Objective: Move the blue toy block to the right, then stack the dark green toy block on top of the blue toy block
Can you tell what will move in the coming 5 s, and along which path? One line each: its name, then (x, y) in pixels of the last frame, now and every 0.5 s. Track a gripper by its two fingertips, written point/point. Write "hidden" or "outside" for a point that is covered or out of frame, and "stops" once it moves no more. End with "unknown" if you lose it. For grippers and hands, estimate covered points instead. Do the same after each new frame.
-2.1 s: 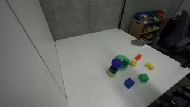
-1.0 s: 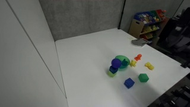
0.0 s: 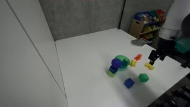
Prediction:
blue toy block: (129, 83) (129, 83) (129, 83) (129, 83) (129, 83) (129, 83) (129, 81) (134, 72) (142, 67) (145, 65) (145, 65)
gripper: (162, 60)/(152, 64) (155, 65)/(146, 69) (146, 70)/(138, 74) (138, 76)/(131, 81) (134, 78)/(127, 83) (131, 79)/(125, 83) (130, 77)/(125, 80) (134, 69)/(130, 71) (143, 64)/(138, 65) (148, 63)/(143, 63) (149, 63)/(141, 63)

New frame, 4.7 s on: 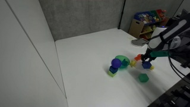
blue toy block: (146, 64) (144, 66) (141, 67) stops
dark green toy block: (143, 78) (143, 78) (143, 78) (143, 78) (143, 77) (142, 76) (142, 72) (143, 65) (144, 60) (144, 57) (145, 58)
gripper: (148, 63)/(143, 63) (148, 63)/(139, 64) (149, 69)/(140, 70) (149, 74)/(140, 75) (148, 76)/(139, 77) (145, 77)/(140, 78) (146, 72)/(140, 73) (147, 64)/(141, 65) (146, 58)/(143, 60) (146, 55)/(144, 58) (146, 56)/(146, 60)

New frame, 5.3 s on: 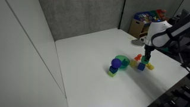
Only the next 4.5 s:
dark green toy block: (145, 60) (143, 61) (143, 61) (142, 62) stops
gripper: (146, 58)/(146, 61) (144, 59)/(144, 62) (143, 58)/(143, 62) (143, 60)/(143, 63) (144, 61)/(143, 64) (144, 57)/(142, 62) (147, 55)/(143, 58) (152, 55)/(144, 58) (162, 51)/(151, 54) (173, 41)/(162, 44)

